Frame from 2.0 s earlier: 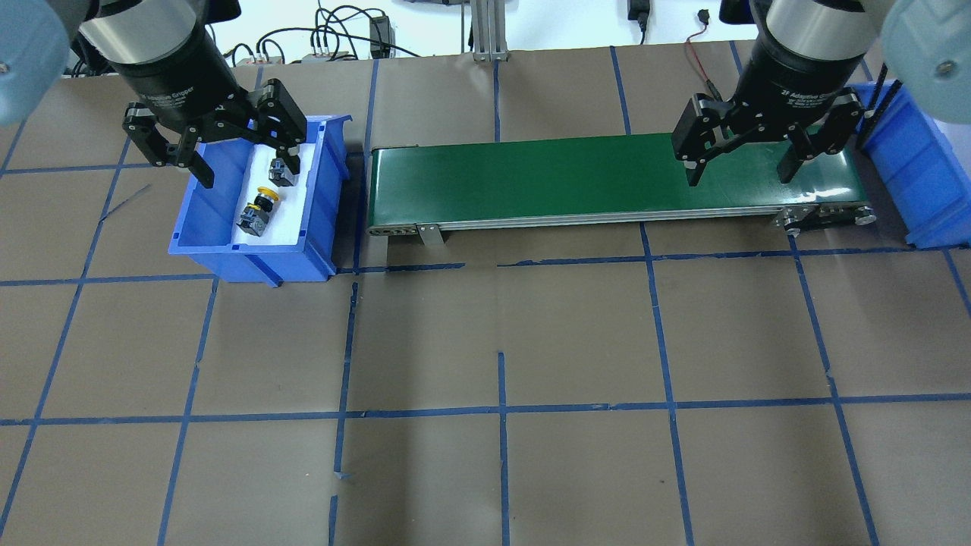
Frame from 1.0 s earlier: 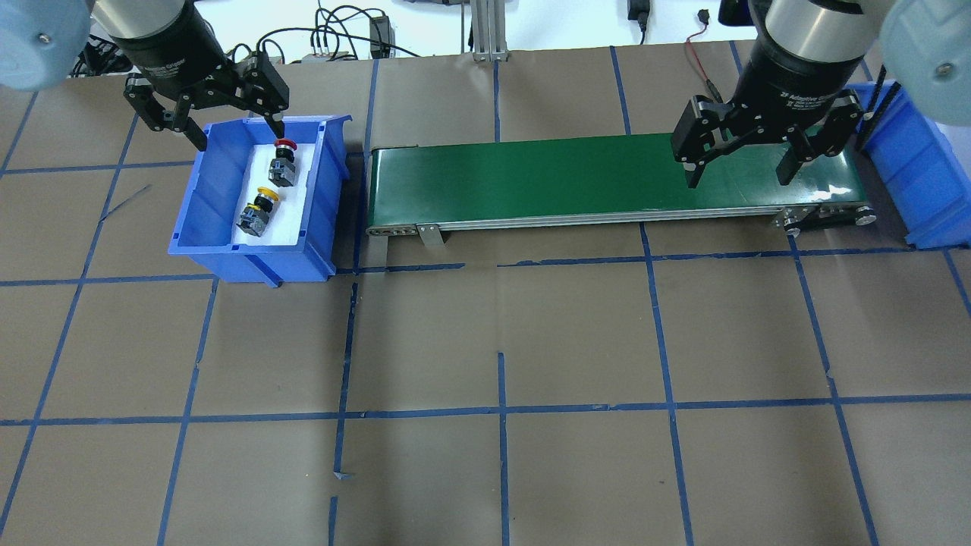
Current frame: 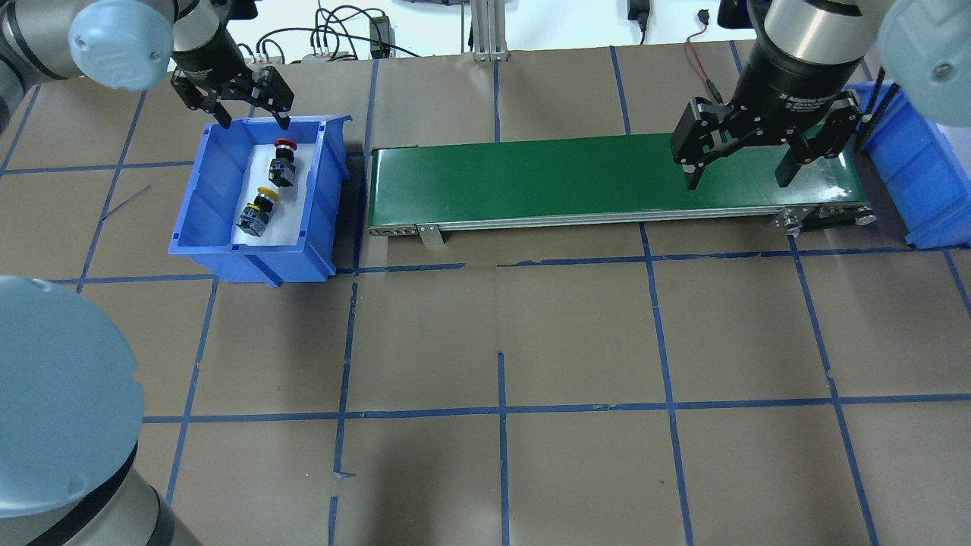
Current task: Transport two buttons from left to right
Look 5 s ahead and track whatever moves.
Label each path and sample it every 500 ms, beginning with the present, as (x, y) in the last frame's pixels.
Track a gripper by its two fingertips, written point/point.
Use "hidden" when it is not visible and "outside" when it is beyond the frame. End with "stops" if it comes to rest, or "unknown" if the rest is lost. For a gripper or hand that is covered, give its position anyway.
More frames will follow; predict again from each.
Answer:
red push button: (282, 162) (282, 162) (282, 162) (282, 162) (282, 162) (275, 152) (277, 134) (317, 125) (356, 118) (397, 133) (438, 147)
robot's left gripper: (229, 123)/(283, 124) (248, 142)/(295, 143) (252, 161)/(287, 162) (258, 172)/(293, 172) (263, 179)/(296, 179) (272, 176)/(289, 175) (242, 134)/(262, 133) (258, 112)/(280, 110) (352, 137)/(374, 133) (420, 158)/(440, 154) (439, 167)/(458, 163)

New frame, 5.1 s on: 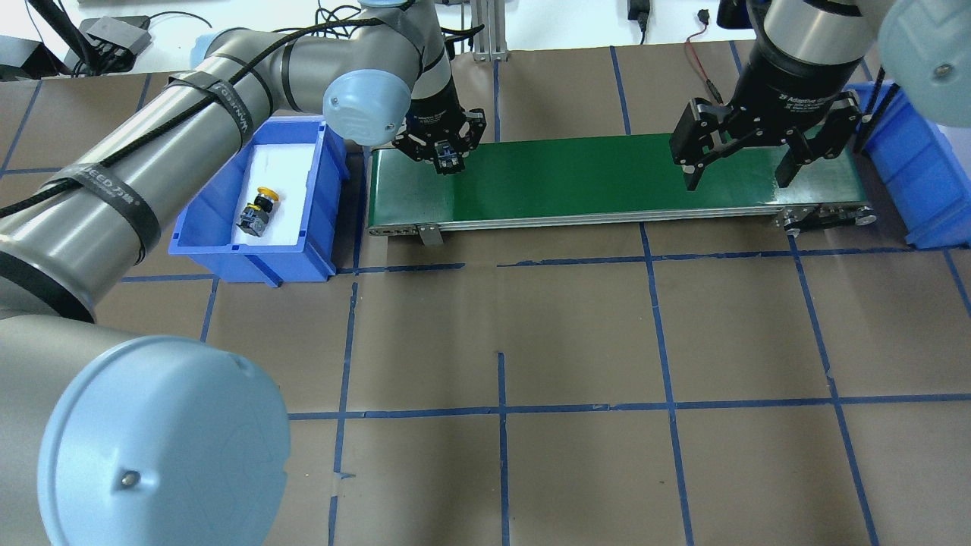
red push button: (446, 150) (463, 153) (480, 156) (496, 158) (504, 157) (512, 157) (521, 156) (531, 156) (539, 156) (548, 156) (557, 156)
robot's left gripper: (440, 168)/(459, 163) (427, 167)/(472, 157) (369, 137)/(423, 125) (260, 124)/(313, 120) (234, 155)/(285, 157) (224, 174)/(273, 178) (238, 193)/(280, 197) (238, 199)/(277, 204) (241, 204)/(280, 209) (244, 206)/(283, 211) (250, 210)/(284, 214)
robot's right gripper: (692, 185)/(776, 183) (692, 185)/(776, 183) (692, 185)/(776, 183) (692, 185)/(776, 183) (692, 184)/(776, 182) (687, 166)/(770, 163) (641, 167)/(714, 162) (585, 169)/(650, 163) (550, 154)/(607, 148) (539, 153)/(593, 147) (544, 174)/(588, 169)

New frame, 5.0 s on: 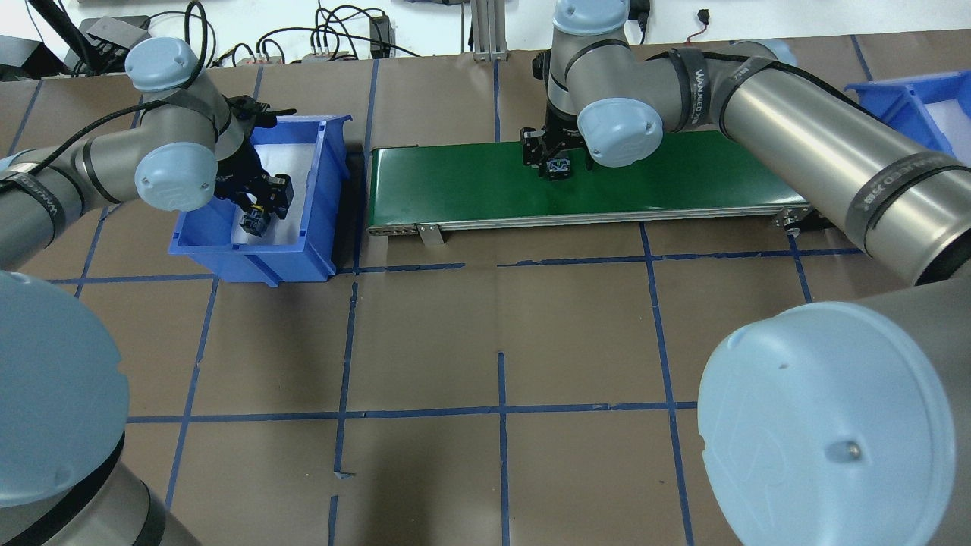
red push button: (557, 156) (564, 158) (612, 133) (703, 98) (836, 107) (936, 120) hidden hidden hidden (968, 146) (966, 155)
yellow push button: (258, 211) (261, 209) (250, 191) (245, 163) (306, 154) (372, 162) (415, 166) (430, 165) (435, 165) (441, 164) (448, 164)
robot's left gripper: (250, 209)/(284, 214) (254, 202)/(272, 204) (233, 180)/(253, 182) (234, 150)/(255, 150) (301, 144)/(322, 142) (369, 157)/(389, 155) (412, 163)/(430, 160) (422, 159)/(439, 156) (411, 158)/(440, 151) (356, 138)/(412, 123) (300, 133)/(365, 123)
robot's right gripper: (543, 172)/(589, 166) (558, 183)/(580, 180) (591, 159)/(612, 155) (703, 135)/(724, 128) (854, 146)/(876, 139) (965, 163)/outside outside outside outside outside outside

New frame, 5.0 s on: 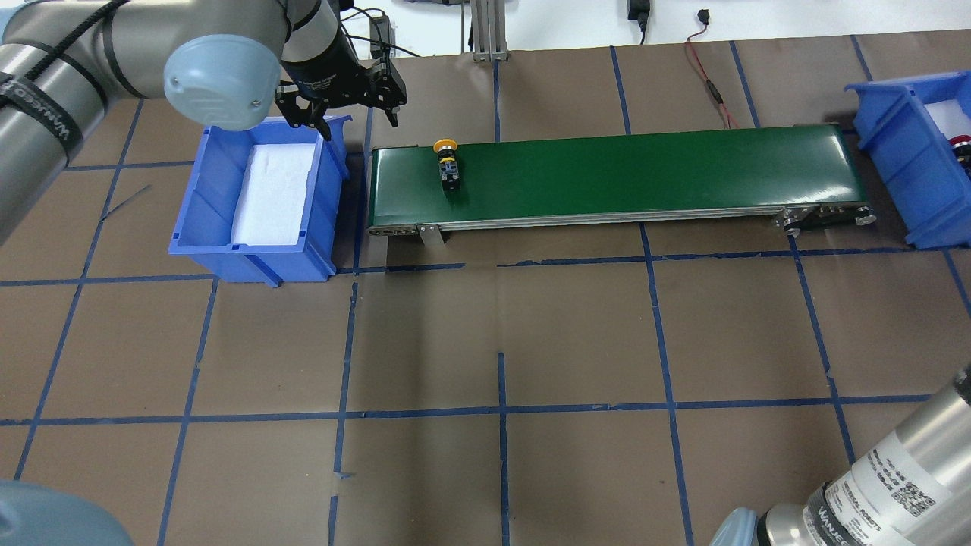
yellow push button: (448, 164) (454, 164) (465, 164) (473, 164) (480, 163) (488, 162) (496, 162) (505, 162) (512, 161) (520, 161) (529, 161)
robot's left gripper: (309, 133)/(373, 122) (224, 154)/(297, 141) (209, 164)/(283, 151) (178, 170)/(251, 158) (167, 168)/(242, 155) (167, 169)/(242, 156) (168, 170)/(243, 157) (168, 170)/(243, 157) (165, 166)/(240, 154) (155, 163)/(233, 150) (154, 161)/(233, 148)
robot's right gripper: outside (969, 195)/outside (967, 196)/outside outside outside (861, 97)/(912, 83) (709, 78)/(766, 69) (606, 92)/(664, 89) (554, 134)/(610, 135) (538, 172)/(592, 172) (524, 179)/(578, 179)

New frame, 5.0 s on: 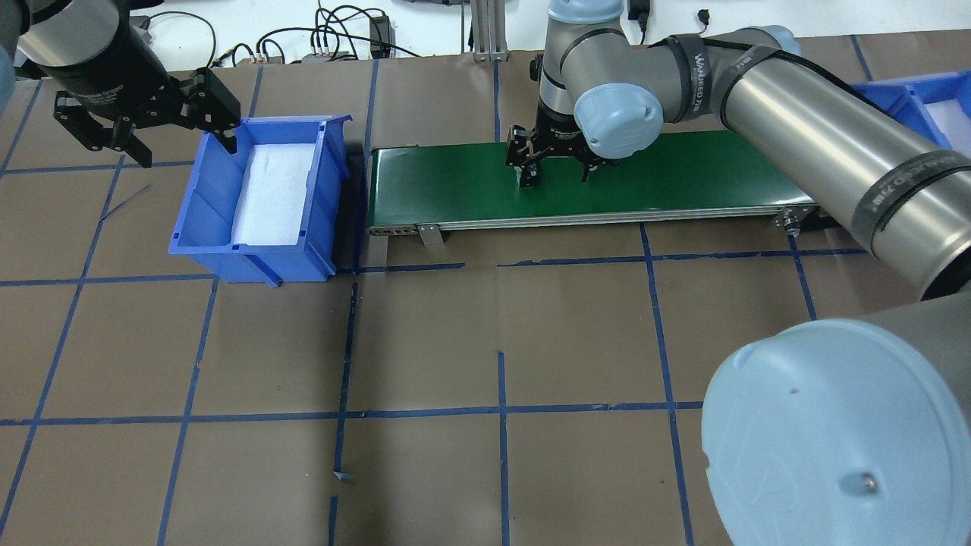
yellow push button: (528, 161) (536, 161) (546, 159) (558, 157) (636, 141) (812, 113) (917, 101) (946, 93) (967, 97) (964, 117) (956, 123)
robot's left gripper: (154, 160)/(232, 147) (161, 171)/(239, 159) (160, 176)/(238, 164) (159, 177)/(238, 164) (158, 177)/(237, 164) (151, 181)/(232, 167) (144, 183)/(226, 168) (151, 191)/(231, 177) (161, 192)/(239, 176) stops
robot's right gripper: (524, 179)/(579, 179) (521, 174)/(575, 175) (527, 170)/(572, 170) (554, 167)/(573, 166) (651, 142)/(670, 139) (812, 128)/(831, 123) (940, 108)/(960, 102) outside outside outside (965, 138)/outside

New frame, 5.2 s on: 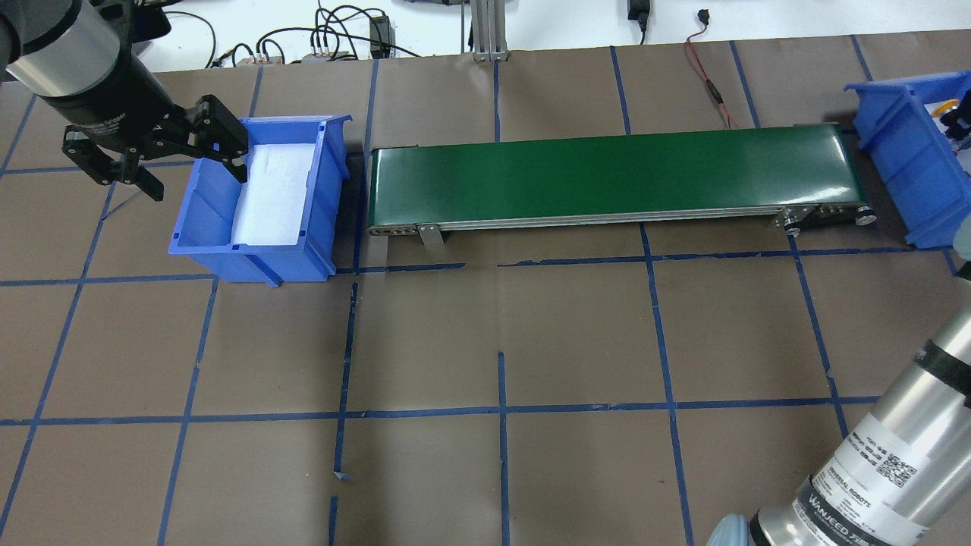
robot's left gripper: (166, 194)/(243, 177) (165, 195)/(242, 179) (170, 203)/(247, 187) (184, 225)/(258, 216) (166, 200)/(244, 191) (160, 207)/(241, 199) (174, 210)/(251, 201) (192, 167)/(266, 156) (197, 159)/(272, 151) stops
robot's right gripper: (963, 136)/outside (957, 135)/outside (948, 137)/(967, 133) (945, 137)/(967, 132) (946, 114)/outside (892, 71)/(938, 58) (792, 53)/(846, 42) (711, 72)/(775, 67) (709, 117)/(782, 111) (710, 160)/(789, 156) (667, 181)/(749, 176)

